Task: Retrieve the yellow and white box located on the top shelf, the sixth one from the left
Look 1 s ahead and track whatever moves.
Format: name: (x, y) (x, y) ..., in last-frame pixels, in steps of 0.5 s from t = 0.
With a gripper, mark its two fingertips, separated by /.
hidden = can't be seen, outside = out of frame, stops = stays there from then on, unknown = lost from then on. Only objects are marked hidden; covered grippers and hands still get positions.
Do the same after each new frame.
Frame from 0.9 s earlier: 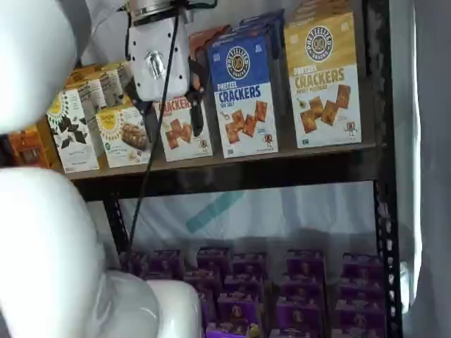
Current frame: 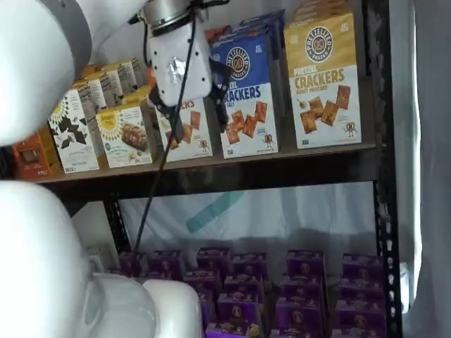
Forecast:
gripper: (183, 138)/(222, 129) (207, 129)/(247, 120) (229, 110)/(270, 99)

